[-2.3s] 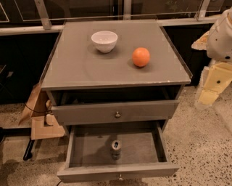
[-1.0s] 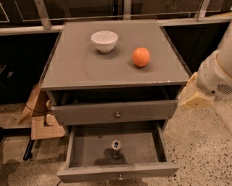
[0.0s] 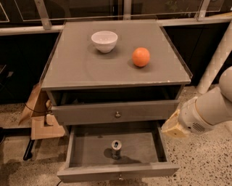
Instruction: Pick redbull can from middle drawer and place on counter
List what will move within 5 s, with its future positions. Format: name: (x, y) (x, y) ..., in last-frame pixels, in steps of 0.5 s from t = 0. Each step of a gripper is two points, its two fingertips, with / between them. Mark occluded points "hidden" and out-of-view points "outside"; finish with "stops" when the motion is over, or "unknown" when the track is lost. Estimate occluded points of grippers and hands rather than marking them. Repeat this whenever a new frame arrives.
robot gripper: (162, 128)/(161, 131) (158, 136)/(158, 139) (151, 143)/(150, 146) (145, 147)/(144, 150) (144, 150)/(144, 152) (140, 149)/(140, 151) (136, 145)/(135, 153) (133, 142)/(130, 155) (130, 140)/(127, 156) (127, 139)/(123, 156) (123, 139)/(119, 157)

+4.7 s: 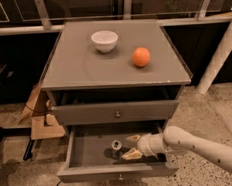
Red Bull can: (116, 150) (116, 150) (116, 150) (116, 150) (116, 150) (116, 150) (116, 150) (116, 147) (116, 143) (117, 140) (117, 136)
robot gripper: (126, 139)/(122, 157) (121, 139)/(117, 158) (117, 138)/(113, 160) (113, 138)/(110, 159) (110, 141)/(107, 156) (110, 142)/(108, 154) (110, 142)/(108, 151) (110, 139)/(108, 149) (109, 133)/(107, 144) (110, 131)/(108, 141) (109, 125)/(107, 137)

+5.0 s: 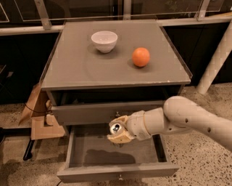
Red Bull can: (117, 136) (112, 118) (105, 98) (104, 92) (102, 72) (98, 63) (94, 54) (94, 56) (94, 59) (95, 60) (95, 63)
robot gripper: (109, 125)/(107, 137) (102, 107)/(99, 120) (92, 85)/(89, 101) (92, 79)/(88, 94) (90, 58)/(86, 71) (88, 48)/(83, 59) (86, 39)/(80, 47) (87, 41)/(81, 49) (87, 43)/(82, 51) (88, 44)/(82, 52) (88, 48)/(83, 56)

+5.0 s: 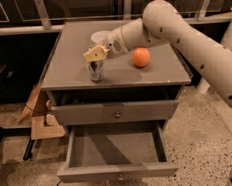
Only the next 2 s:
robot gripper: (88, 48)/(83, 56) (88, 49)/(83, 57) (88, 49)/(83, 57) (88, 47)/(81, 61) (91, 43)/(80, 68)

